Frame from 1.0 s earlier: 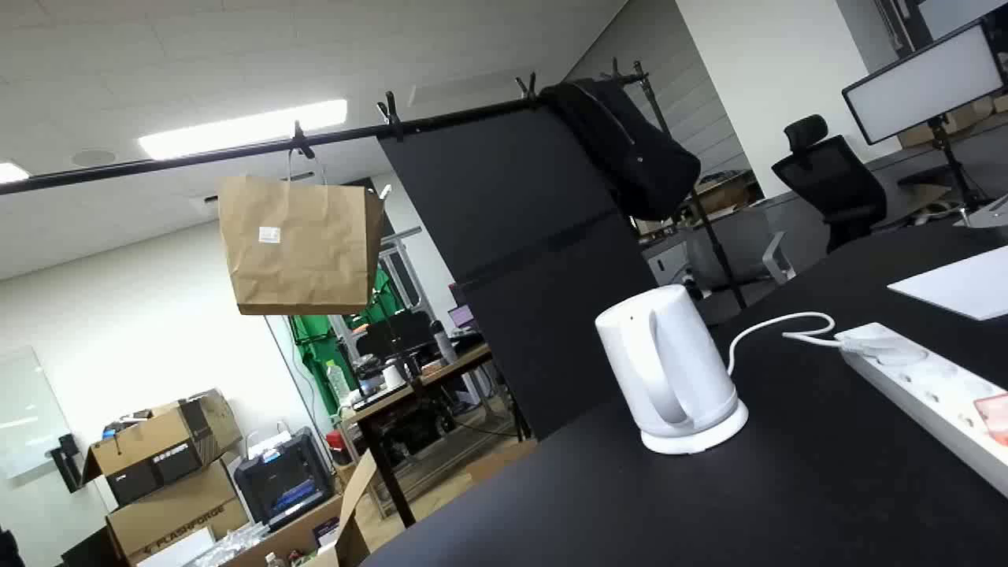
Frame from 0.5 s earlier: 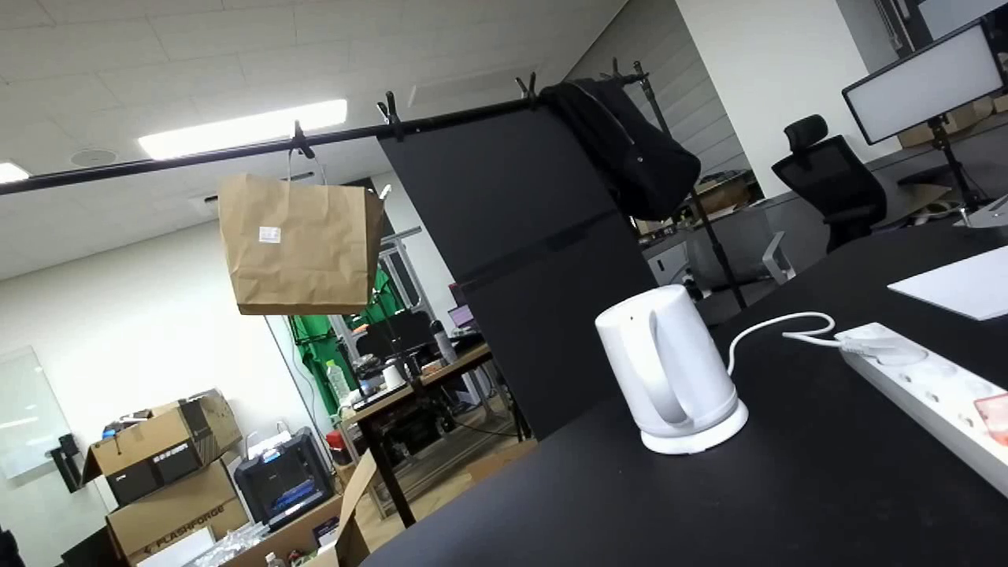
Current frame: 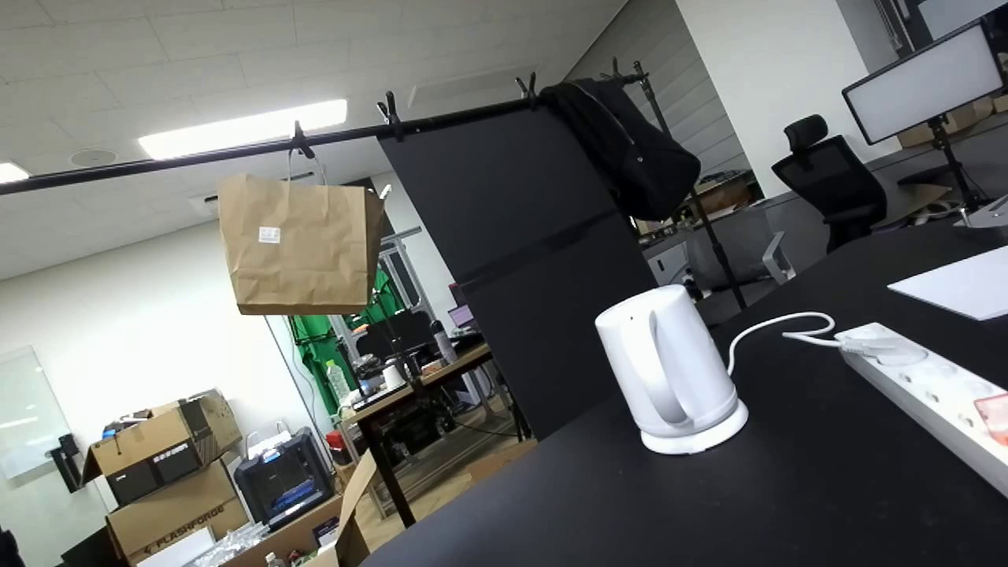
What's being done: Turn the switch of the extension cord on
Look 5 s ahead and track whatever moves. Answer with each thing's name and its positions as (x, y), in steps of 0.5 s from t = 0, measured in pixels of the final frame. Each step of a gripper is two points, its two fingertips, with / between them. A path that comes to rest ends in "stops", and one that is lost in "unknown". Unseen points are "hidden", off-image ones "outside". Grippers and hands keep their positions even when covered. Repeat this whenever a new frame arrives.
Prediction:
black Robotiq gripper: outside (929, 54)/(945, 46) (911, 169)/(927, 162) (884, 187)/(935, 165) (853, 168)/(953, 125) (823, 149)/(971, 84) (850, 183)/(946, 143) (890, 232)/(910, 228) (942, 303)/(957, 299) (969, 340)/(984, 336) (972, 342)/(988, 339)

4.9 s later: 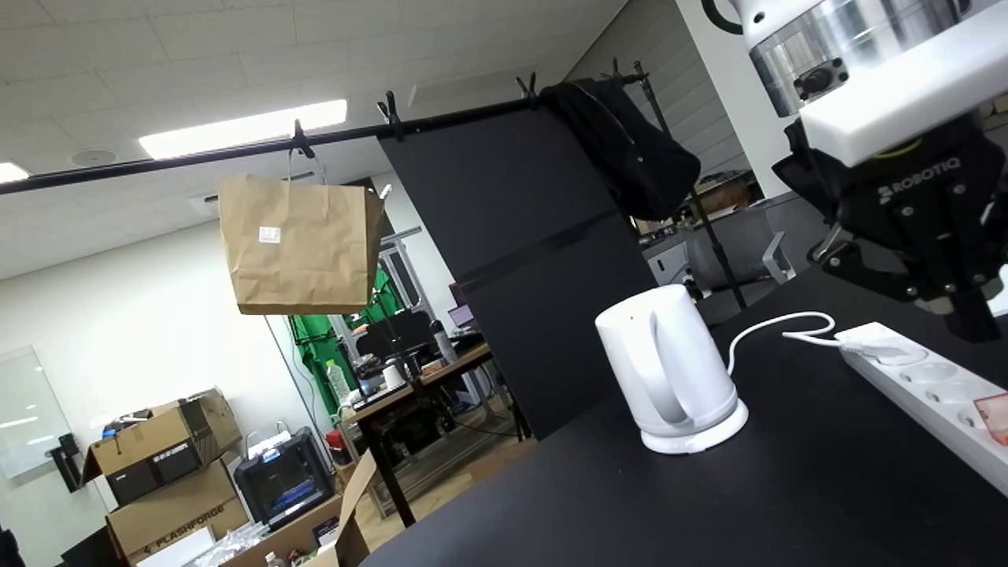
black Robotiq gripper: (972, 342)/(988, 339) (979, 354)/(992, 350) (996, 385)/(1002, 380) (1006, 421)/(1006, 415) (1006, 444)/(1006, 438) (1006, 449)/(1006, 443) (1006, 443)/(1006, 439) (1006, 433)/(1006, 431) (1006, 422)/(1006, 424) (984, 424)/(992, 426) (961, 426)/(976, 428)

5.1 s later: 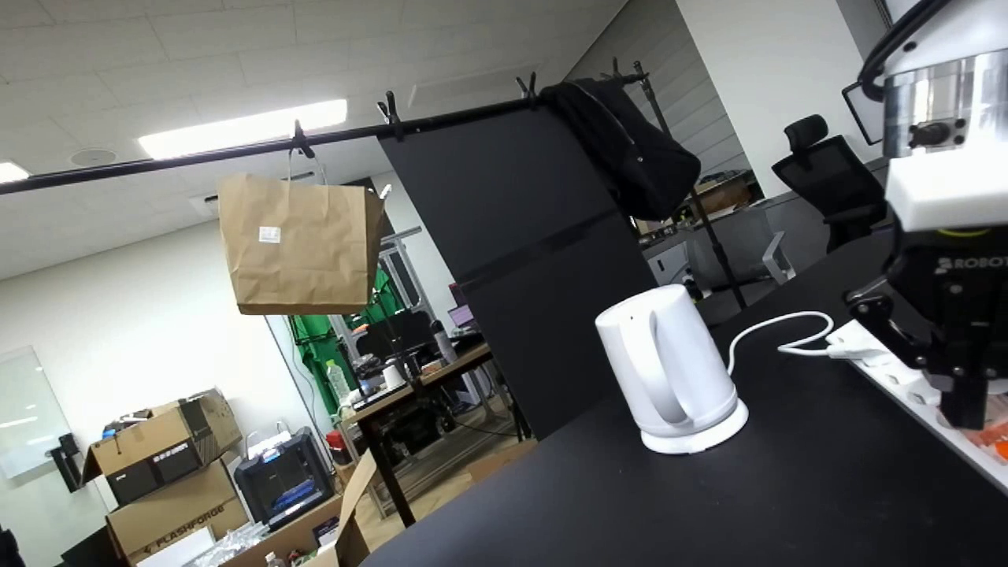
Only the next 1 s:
black Robotiq gripper: (954, 427)/(972, 428) (924, 414)/(943, 414) (890, 389)/(959, 392)

